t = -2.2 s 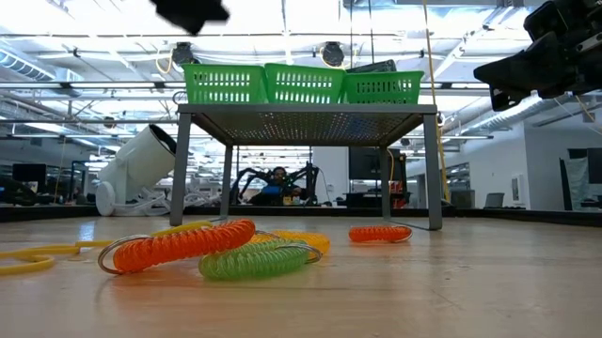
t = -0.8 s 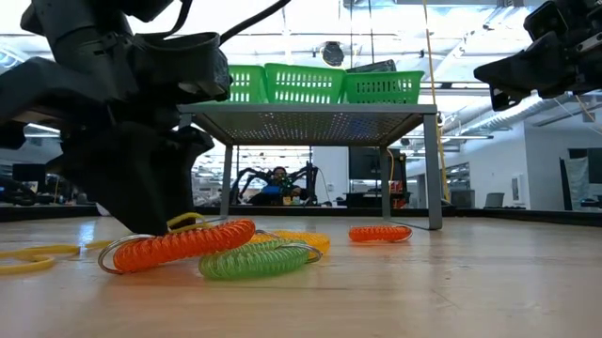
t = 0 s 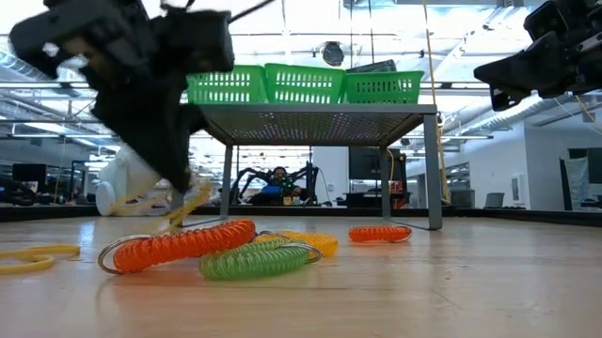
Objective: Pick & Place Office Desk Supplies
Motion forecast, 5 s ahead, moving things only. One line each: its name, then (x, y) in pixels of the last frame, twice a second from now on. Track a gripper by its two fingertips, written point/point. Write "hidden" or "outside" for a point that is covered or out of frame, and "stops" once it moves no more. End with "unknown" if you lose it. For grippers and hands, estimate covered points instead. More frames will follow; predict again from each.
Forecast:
yellow rubber band: (166, 204) (206, 98) (244, 4) hidden hidden hidden (210, 14) hidden hidden hidden hidden
robot's left gripper: (189, 186)/(187, 186) (215, 74)/(214, 71) outside outside outside outside (219, 4)/(220, 3) (244, 55)/(246, 54) (245, 61)/(248, 60) (242, 62)/(248, 59) outside

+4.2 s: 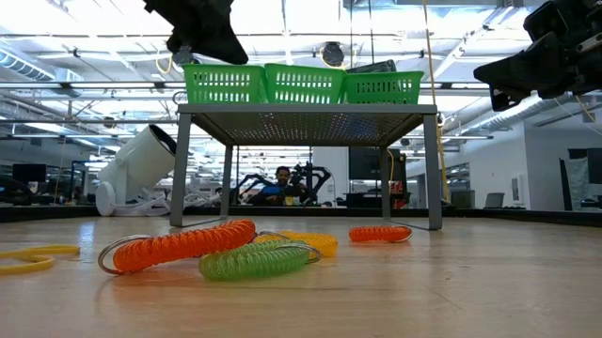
yellow rubber band: (28, 259) (28, 259) (28, 259) (28, 259) (28, 259) (28, 259) (30, 259) (80, 247) (130, 236) stops
robot's left gripper: (244, 62)/(248, 60) (245, 41)/(250, 34) outside outside outside (3, 283)/outside outside (108, 238)/(108, 238) (169, 107)/(167, 106) (167, 203)/(141, 208) (152, 246)/(127, 257)

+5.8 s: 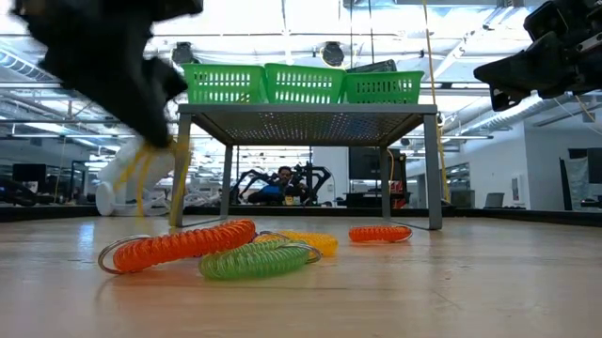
yellow rubber band: (155, 175) (181, 13) (216, 8) (239, 18) hidden hidden hidden hidden hidden hidden hidden
robot's left gripper: (170, 144)/(168, 143) outside outside (243, 26)/(243, 26) (236, 46)/(238, 44) (242, 43)/(244, 41) outside outside (142, 18)/(140, 14) (140, 26)/(137, 22) (139, 26)/(137, 22)
robot's right gripper: (477, 75)/(477, 75) (477, 75)/(477, 75) (477, 75)/(477, 75) (477, 75)/(477, 75) (477, 75)/(477, 75) (477, 75)/(477, 75) (477, 75)/(477, 75) (477, 75)/(477, 75) (475, 37)/(475, 37) outside outside/(367, 25)

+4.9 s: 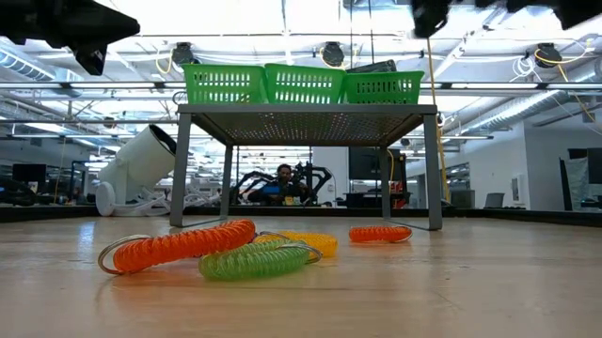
orange coil keychain: (380, 234) (380, 234) (375, 234) (356, 171) (330, 76) (298, 12) (309, 56) (294, 93) stops
robot's left gripper: (139, 26)/(137, 22) (139, 26)/(137, 22) (139, 26)/(137, 22) (139, 26)/(137, 22) (139, 25)/(137, 22) (139, 25)/(137, 22) (139, 25)/(137, 22) (139, 25)/(137, 22) (139, 25)/(137, 22) (139, 25)/(137, 22) outside
robot's right gripper: outside (390, 185)/(373, 183) (397, 262)/(383, 253) (374, 234)/(371, 233) (338, 8)/(338, 9) outside (309, 46)/(310, 47) (306, 41)/(310, 49) outside outside (512, 13)/(498, 25)

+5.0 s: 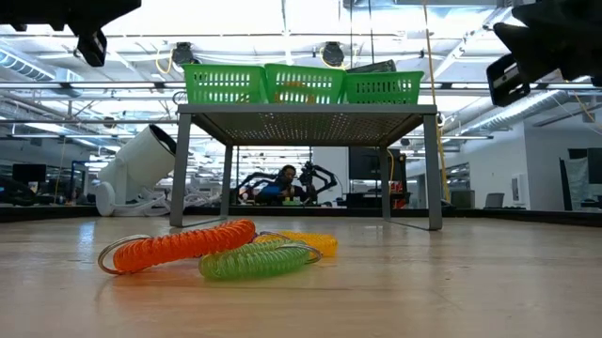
orange coil keychain: (181, 246) (181, 246) (181, 246) (181, 246) (167, 232) (154, 218) (157, 147) hidden (270, 2) (284, 21) (295, 82)
green coil keychain: (258, 259) (258, 259) (258, 259) (258, 259) (267, 258) (277, 258) (283, 257) stops
robot's left gripper: outside outside outside (208, 170)/(180, 158) (240, 235)/(215, 237) (236, 271)/(217, 282) (208, 185)/(203, 183) outside outside (307, 9)/(308, 7) (301, 39)/(304, 36)

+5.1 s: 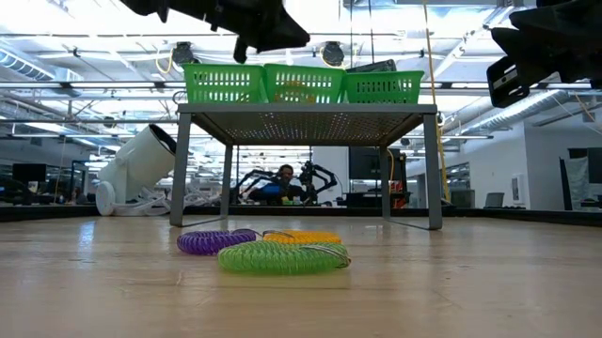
purple coil keychain: (217, 242) (217, 242) (217, 242) (217, 242) (219, 238) (219, 241) (224, 236) (244, 178) (266, 108) (276, 1) hidden
robot's left gripper: (305, 39)/(309, 35) (316, 19)/(318, 13) outside (217, 53)/(206, 41) (228, 240)/(226, 239) (234, 241)/(230, 244) (225, 246)/(222, 248) (234, 230)/(233, 230) (265, 101)/(265, 100) outside outside
robot's right gripper: (510, 23)/(496, 34) (506, 28)/(493, 38) (506, 30)/(493, 40) (503, 34)/(490, 44) (503, 36)/(490, 46) (503, 36)/(490, 47) (503, 36)/(490, 47) (503, 36)/(490, 47) (495, 46)/(483, 55) stops

